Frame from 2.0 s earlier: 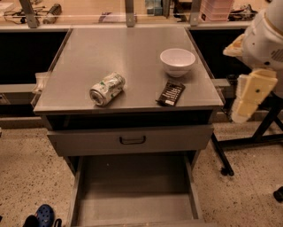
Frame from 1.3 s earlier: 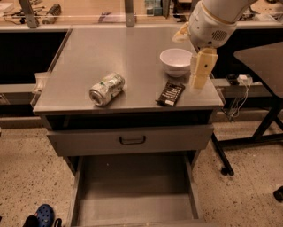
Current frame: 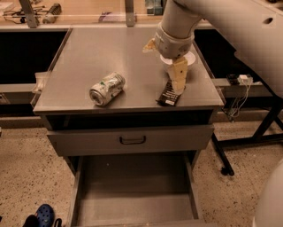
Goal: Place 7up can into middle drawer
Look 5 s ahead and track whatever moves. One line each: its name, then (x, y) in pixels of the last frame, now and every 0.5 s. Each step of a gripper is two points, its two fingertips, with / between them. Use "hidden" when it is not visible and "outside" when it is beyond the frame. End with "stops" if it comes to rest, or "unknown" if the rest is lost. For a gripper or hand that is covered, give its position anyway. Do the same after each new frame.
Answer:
silver and green 7up can: (107, 89) (107, 89) (107, 89) (107, 89) (107, 89) (107, 89) (107, 89) (110, 88) (120, 88) (130, 87) (133, 89)
robot gripper with yellow fingers: (178, 93)/(143, 51) (176, 92)/(140, 51) (162, 88)/(121, 56) (145, 86)/(102, 61) (136, 91)/(92, 65) (130, 97)/(84, 73) (121, 100)/(87, 80) (116, 101)/(95, 84) (125, 102)/(106, 82) (133, 102)/(116, 81) (135, 104)/(120, 82)

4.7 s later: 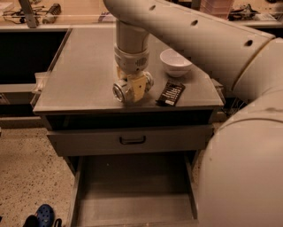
silver and green 7up can: (133, 87) (132, 90) (133, 94) (132, 106) (133, 106) (136, 110) (139, 110) (141, 120) (143, 130) (161, 135) (180, 149)
robot gripper with yellow fingers: (136, 102)/(119, 80) (135, 105)/(120, 83) (134, 110)/(121, 86) (131, 121)/(124, 98) (132, 121)/(124, 98) (134, 125)/(129, 102) (138, 125)/(132, 101) (140, 136)/(135, 111) (141, 148)/(137, 121) (159, 152)/(155, 126) (176, 165)/(172, 140)

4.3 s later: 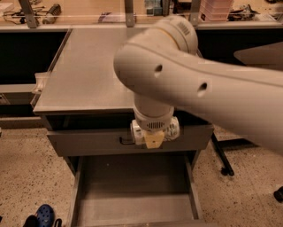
silver and green 7up can: (155, 131) (173, 145) (176, 145) (180, 161) (177, 175) (172, 184) (168, 185) (156, 187) (146, 183) (140, 183) (140, 190)
robot gripper with yellow fingers: (153, 148)/(149, 122) (170, 161)/(167, 136) (171, 160)/(169, 135) (173, 174)/(173, 149) (170, 188)/(170, 161) (165, 197)/(165, 170) (160, 197)/(162, 172) (149, 198)/(153, 174) (139, 193)/(144, 171) (133, 193)/(137, 172) (133, 199)/(137, 178)

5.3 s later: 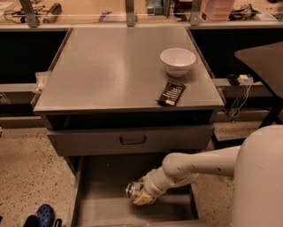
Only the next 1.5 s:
silver and green 7up can: (141, 193) (140, 197) (139, 200) (138, 202)
robot gripper with yellow fingers: (134, 203)/(137, 182) (136, 208)/(139, 179) (139, 214)/(141, 176) (140, 217)/(142, 175)

